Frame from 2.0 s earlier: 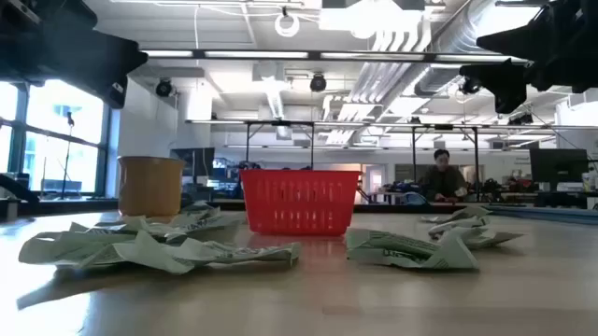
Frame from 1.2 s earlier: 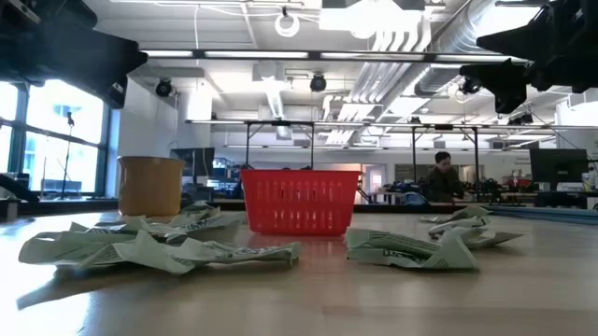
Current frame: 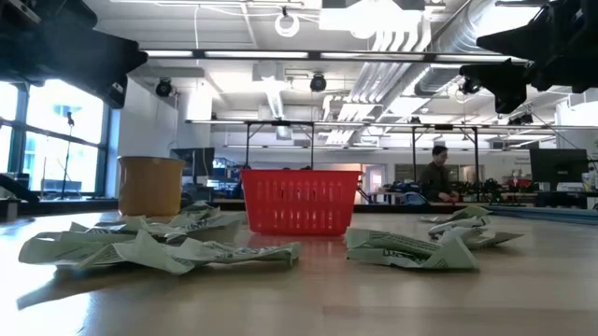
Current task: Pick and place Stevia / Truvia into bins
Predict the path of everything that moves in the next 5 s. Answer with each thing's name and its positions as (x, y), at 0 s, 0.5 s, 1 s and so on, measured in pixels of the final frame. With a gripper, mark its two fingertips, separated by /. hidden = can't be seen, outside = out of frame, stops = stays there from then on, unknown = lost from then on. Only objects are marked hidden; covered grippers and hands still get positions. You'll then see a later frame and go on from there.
robot's left gripper: (144, 54)/(134, 42) (153, 51)/(149, 33) (162, 70)/(161, 56) (161, 84)/(162, 71) (159, 106)/(161, 92) (159, 106)/(161, 92) (159, 105)/(161, 91) (159, 105)/(161, 90) (159, 106)/(161, 92) (158, 109)/(161, 95) (160, 125)/(169, 95)
robot's right gripper: (477, 42)/(461, 68) (477, 42)/(461, 68) (476, 14)/(462, 51) outside/(481, 12) (441, 120)/(454, 150) (433, 186)/(464, 197) (411, 221)/(441, 222) (420, 232)/(437, 231) (330, 167)/(330, 168) (299, 128)/(303, 140) (321, 127)/(335, 138)

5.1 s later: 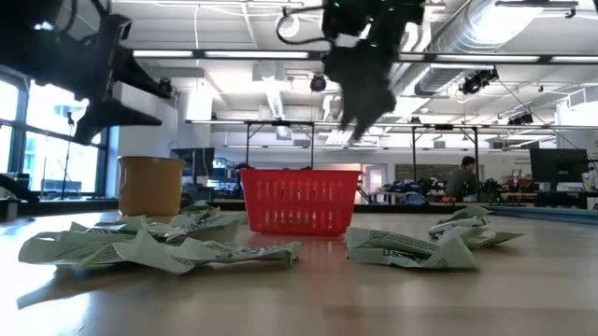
crumpled green sweetener packet: (199, 211) (199, 211) (199, 211) (199, 211) (199, 211) (199, 211) (199, 211) (199, 211) (199, 211) (199, 211) (187, 217)
robot's left gripper: (165, 119)/(174, 94) (187, 126)/(193, 116) (187, 123)/(193, 113) (170, 130)/(174, 121) (184, 149)/(189, 136) (202, 182)/(216, 175) (217, 165)/(223, 164) (201, 199)/(203, 203) (210, 198)/(212, 202) (203, 197)/(204, 202) (184, 210)/(184, 215)
robot's right gripper: (350, 132)/(361, 140) (460, 178)/(453, 191) (440, 202)/(475, 220) (440, 218)/(470, 232) (401, 174)/(415, 172) (451, 177)/(454, 168) (454, 167)/(458, 158) (451, 171)/(455, 164) (444, 172)/(449, 166) (434, 171)/(442, 165) (428, 171)/(436, 165)

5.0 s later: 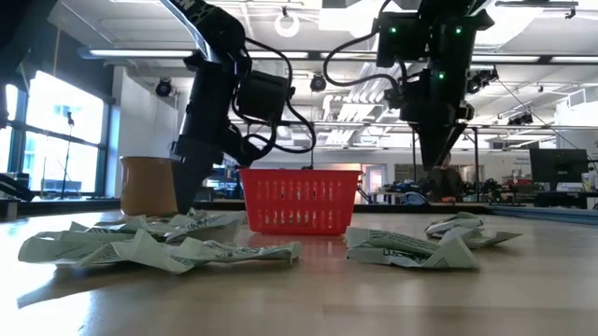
crumpled green sweetener packet: (187, 217) (183, 214) (183, 215) (181, 213) (183, 199) (188, 204) (194, 209) (199, 213) (206, 208) (226, 189) (273, 144)
robot's left gripper: (184, 210)/(184, 215) (188, 203)/(188, 205) (189, 201)/(186, 207) (161, 217)/(155, 220) (184, 194)/(184, 194) (226, 176)/(223, 181) (188, 193)/(177, 196) (197, 209)/(179, 217) (204, 217)/(193, 218) (220, 203)/(219, 203) (291, 127)/(289, 121)
robot's right gripper: (428, 171)/(436, 165) (425, 170)/(435, 166) (421, 170)/(432, 166) (420, 170)/(431, 166) (417, 169)/(429, 165) (418, 169)/(429, 165) (418, 169)/(429, 165) (412, 169)/(425, 166) (411, 170)/(425, 168) (405, 168)/(420, 166) (419, 171)/(427, 169)

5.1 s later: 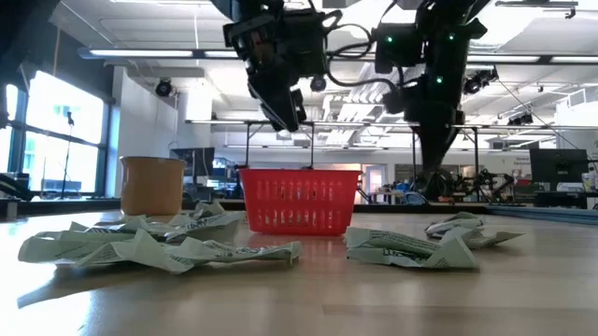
robot's left gripper: (295, 133)/(293, 127) (269, 150)/(269, 146) (230, 121)/(236, 114) (170, 111)/(181, 97) (167, 106)/(178, 91) (165, 109)/(175, 95) (156, 104)/(163, 91) (135, 114)/(141, 103) (109, 158)/(122, 151) (43, 229)/(84, 226) (98, 229)/(137, 228)
robot's right gripper: (429, 173)/(434, 169) (477, 179)/(473, 184) (452, 196)/(447, 204) (377, 168)/(375, 171) (333, 207)/(328, 203) (333, 228)/(331, 227) (299, 142)/(300, 142) (299, 141)/(310, 149) (368, 141)/(385, 135) (458, 173)/(461, 159) (489, 181)/(495, 172)

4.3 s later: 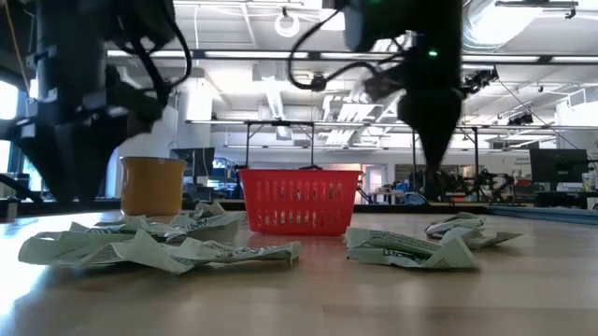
crumpled green sweetener packet: (455, 224) (455, 224) (455, 224) (455, 224) (455, 224) (455, 224) (455, 224) (455, 224) (453, 225) (452, 225) (434, 202)
crumpled green sweetener packet: (121, 224) (118, 223) (114, 222) (172, 181) (266, 141) hidden hidden hidden hidden hidden hidden
robot's left gripper: (63, 211)/(87, 208) (115, 210)/(158, 203) (89, 233)/(118, 236) (164, 204)/(166, 204) (298, 124)/(301, 121) (280, 154)/(297, 138) (166, 164)/(184, 157) (161, 101)/(178, 91) (133, 73)/(148, 65) (117, 69)/(130, 65) (115, 60)/(129, 55)
robot's right gripper: (436, 171)/(441, 155) (486, 177)/(491, 165) (487, 186)/(495, 178) (494, 186)/(505, 184) (520, 184)/(536, 184) (535, 181)/(549, 182) (497, 193)/(508, 201) (439, 221)/(481, 235) (412, 229)/(453, 230) (430, 237)/(461, 236) (422, 205)/(425, 206)

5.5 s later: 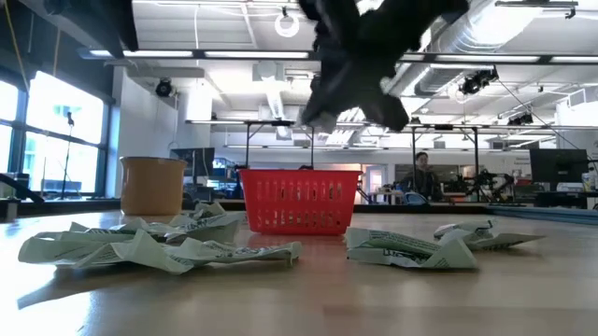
robot's left gripper: (124, 58)/(139, 51) (148, 61)/(166, 48) (158, 154)/(179, 155) (170, 200)/(189, 202) (173, 220)/(197, 220) (198, 215)/(215, 215) (194, 229)/(201, 231) (222, 168)/(223, 168) (286, 136)/(290, 124) (247, 124)/(256, 94) (155, 100)/(160, 81)
robot's right gripper: (304, 124)/(306, 126) (291, 98)/(313, 119) (391, 106)/(416, 110) (428, 103)/(451, 105) (433, 105)/(455, 105) (423, 109)/(446, 108) (423, 109)/(448, 109) (425, 110)/(448, 109) (432, 117)/(450, 116) (505, 154)/(506, 155) (470, 184)/(462, 190)

